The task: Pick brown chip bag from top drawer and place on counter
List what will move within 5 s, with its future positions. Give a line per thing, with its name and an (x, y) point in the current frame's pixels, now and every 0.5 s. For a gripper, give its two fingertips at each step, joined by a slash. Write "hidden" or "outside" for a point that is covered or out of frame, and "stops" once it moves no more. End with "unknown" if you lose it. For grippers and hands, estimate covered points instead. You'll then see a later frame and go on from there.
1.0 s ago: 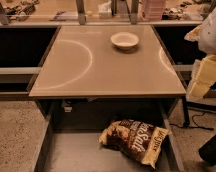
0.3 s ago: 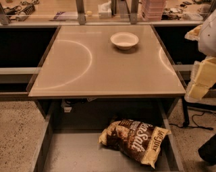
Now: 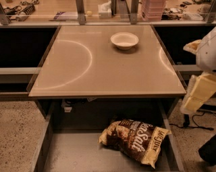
brown chip bag: (135, 140) (135, 140) (135, 140) (135, 140) (135, 140) (135, 140) (135, 140) (134, 140) (133, 141) (131, 141) (131, 140)
robot gripper: (184, 49)/(183, 111) (181, 71)/(176, 129) (180, 83)/(172, 141) (176, 96)/(167, 154) (164, 110)/(155, 166) (154, 116)/(144, 170) (147, 115)/(135, 165) (146, 121)/(135, 162) (141, 127)/(134, 150) (140, 131)/(134, 145) (140, 131)/(136, 144)

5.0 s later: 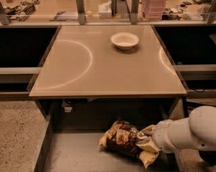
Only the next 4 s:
brown chip bag: (131, 140) (130, 137) (129, 134) (126, 122) (129, 116) (135, 96) (142, 76) (143, 73) (143, 78)
robot gripper: (140, 131)/(136, 144) (143, 126)/(139, 142) (145, 121)/(142, 140) (142, 105)/(140, 126) (143, 99)/(141, 120) (152, 79)/(148, 98) (160, 58)/(154, 76) (159, 56)/(154, 72) (157, 63)/(153, 77)

